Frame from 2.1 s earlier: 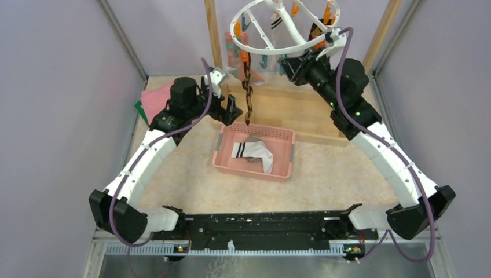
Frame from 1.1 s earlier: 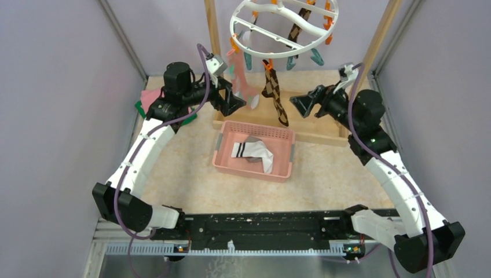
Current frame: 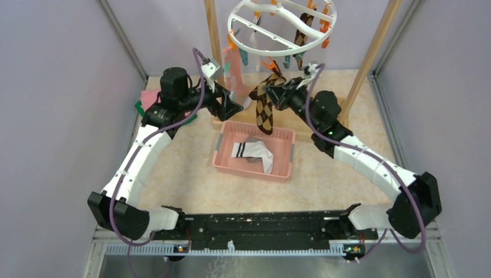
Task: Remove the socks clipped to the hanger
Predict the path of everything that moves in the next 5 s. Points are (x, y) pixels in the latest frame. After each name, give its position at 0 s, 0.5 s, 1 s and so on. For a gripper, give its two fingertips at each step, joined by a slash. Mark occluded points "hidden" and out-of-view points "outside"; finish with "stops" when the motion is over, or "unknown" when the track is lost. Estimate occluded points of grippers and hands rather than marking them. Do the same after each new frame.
brown argyle sock: (265, 101) (289, 99) (275, 106) (271, 108) (273, 103) (272, 105) (271, 106) (268, 114) (253, 147) (246, 154) (246, 154)
pink patterned sock: (236, 78) (240, 85) (246, 86) (237, 82) (245, 84) stops
white sock with black stripes: (255, 43) (250, 42) (243, 51) (245, 48) (244, 51) (245, 52) (246, 52) (246, 54) (247, 56) stops
brown argyle sock: (302, 40) (298, 36) (287, 35) (300, 38) (291, 35) (295, 35) (292, 35) (294, 35) (290, 34) stops
robot's left gripper: (231, 93)/(243, 107) (242, 102)/(253, 116) (248, 106)/(256, 124) (258, 109)/(262, 124) (262, 110)/(262, 110) (262, 115)/(262, 115) (261, 117)/(261, 117) (260, 117)/(260, 117) (248, 130)/(255, 141) (230, 124)/(241, 141) (200, 103)/(216, 115)
robot's right gripper: (265, 86)/(265, 86) (288, 92)/(289, 92) (270, 103)/(270, 103) (265, 103)/(265, 103) (263, 102)/(268, 100) (266, 75)/(281, 70) (265, 66)/(277, 64) (270, 60)/(273, 60) (272, 61)/(276, 60) (276, 67)/(292, 65) (251, 113)/(270, 106)

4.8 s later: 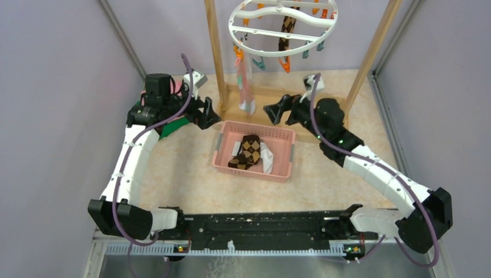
pink patterned sock: (245, 83) (239, 84) (246, 87) (282, 97) (272, 110) (260, 109) (256, 106) (259, 107) (260, 107) (259, 108) (256, 115)
white sock with black stripes: (245, 60) (244, 57) (242, 58) (234, 70) (236, 77) (236, 67) (235, 65) (233, 63) (233, 65) (232, 64) (232, 72)
brown argyle sock: (286, 35) (289, 35) (286, 40) (277, 39) (252, 41) (262, 41) (260, 44) (268, 42) (262, 44) (267, 43) (260, 52)
robot's left gripper: (206, 106)/(221, 119) (184, 103)/(201, 112) (187, 106)/(201, 113) (200, 106)/(213, 117) (224, 114)/(234, 129) (244, 111)/(250, 126) (254, 120)/(254, 120) (259, 120)/(259, 120) (261, 121)/(261, 121) (261, 123)/(261, 123) (257, 127)/(257, 128)
robot's right gripper: (264, 106)/(283, 102) (220, 100)/(242, 93) (242, 92)/(243, 92) (280, 93)/(280, 93) (264, 115)/(264, 115) (250, 119)/(250, 119) (251, 113)/(253, 111) (254, 81)/(266, 76) (247, 60)/(262, 57) (251, 57)/(254, 56) (270, 55)/(272, 54)

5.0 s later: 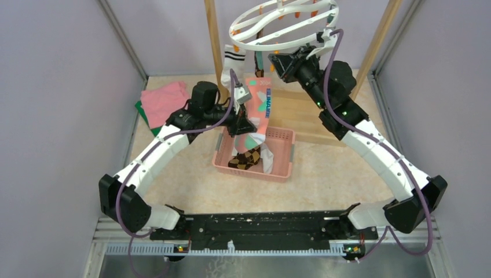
pink patterned sock: (256, 115) (253, 144) (254, 153) stops
white sock with black stripes: (232, 73) (241, 83) (248, 96) (273, 88) (265, 95) (257, 92) (254, 97) (275, 101) (268, 107) stops
brown argyle sock: (259, 53) (253, 58) (240, 64) (245, 69) (238, 69) (240, 65) (236, 65) (242, 74) stops
robot's left gripper: (257, 129)/(257, 129) (256, 131)/(263, 149) (241, 112)/(252, 129) (227, 105)/(240, 120) (226, 106)/(239, 120) (226, 106)/(239, 120) (229, 108)/(241, 123) (241, 110)/(250, 126) (248, 110)/(254, 127) (260, 111)/(262, 120) (264, 116)/(264, 116)
robot's right gripper: (272, 54)/(274, 54) (283, 55)/(285, 55) (313, 56)/(316, 56) (310, 81)/(331, 83) (271, 95)/(289, 86) (245, 97)/(257, 89) (257, 88)/(258, 88) (285, 95)/(286, 95) (268, 105)/(268, 105) (265, 106)/(265, 106) (261, 96)/(273, 91)

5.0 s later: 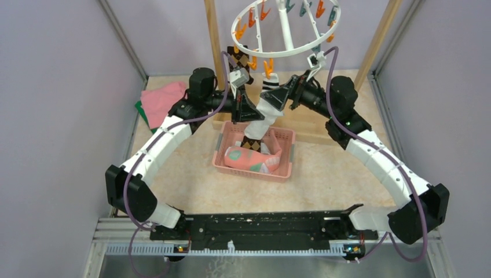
white sock with black stripes: (265, 108) (266, 110) (266, 111) (257, 133) (251, 148) (247, 149) stops
brown argyle sock: (240, 72) (240, 72) (241, 75) (241, 75) (242, 79) (247, 85) (247, 84) (244, 83) (243, 87) (254, 91) (291, 93)
robot's left gripper: (265, 117)/(265, 117) (266, 118)/(266, 118) (266, 119)/(266, 119) (262, 126)/(262, 126) (252, 141)/(253, 142) (238, 128)/(247, 147) (214, 101)/(228, 117) (210, 100)/(226, 114) (200, 95)/(217, 108) (202, 96)/(218, 109) (205, 97)/(220, 110)
robot's right gripper: (261, 94)/(273, 89) (255, 74)/(272, 69) (261, 62)/(272, 59) (265, 58)/(269, 56) (281, 59)/(285, 58) (295, 57)/(314, 56) (285, 104)/(308, 102) (234, 103)/(257, 98) (226, 74)/(245, 72) (252, 78)/(252, 78) (294, 81)/(294, 81)

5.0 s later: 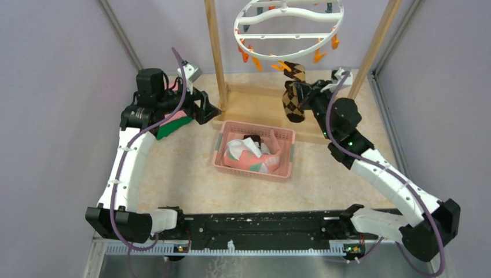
white round clip hanger: (288, 23) (279, 24) (280, 23) (283, 22) (280, 21) (278, 19) (283, 23) stops
brown argyle sock: (294, 93) (264, 110) (256, 110) (256, 111) (254, 106) (254, 104) (260, 108) (262, 107) (258, 116) (247, 139) (239, 154)
robot's left gripper: (206, 97)/(220, 111) (216, 102)/(226, 116) (244, 110)/(250, 123) (254, 113)/(254, 113) (257, 115)/(257, 115) (257, 115)/(257, 115) (257, 117)/(257, 117) (258, 118)/(258, 118) (257, 119)/(257, 119) (245, 139)/(246, 142) (230, 141)/(240, 157)
robot's right gripper: (296, 82)/(297, 82) (267, 101)/(267, 101) (255, 105)/(255, 104) (252, 103)/(259, 99) (253, 70)/(268, 65) (248, 70)/(263, 65) (244, 84)/(262, 79) (250, 62)/(261, 60) (255, 58)/(259, 58) (256, 80)/(278, 77) (268, 128)/(288, 126)

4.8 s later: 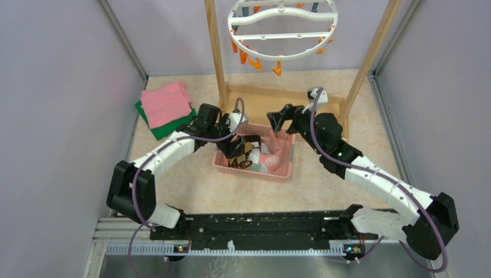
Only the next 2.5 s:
robot's left gripper: (233, 138)/(242, 153) (214, 111)/(228, 126) (185, 127)/(202, 135) (184, 132)/(202, 135) (187, 140)/(205, 145) (186, 133)/(205, 137)
robot's right gripper: (268, 113)/(288, 110) (283, 132)/(304, 133) (342, 122)/(363, 135) (347, 137)/(368, 148) (343, 132)/(365, 141) (334, 139)/(357, 143)

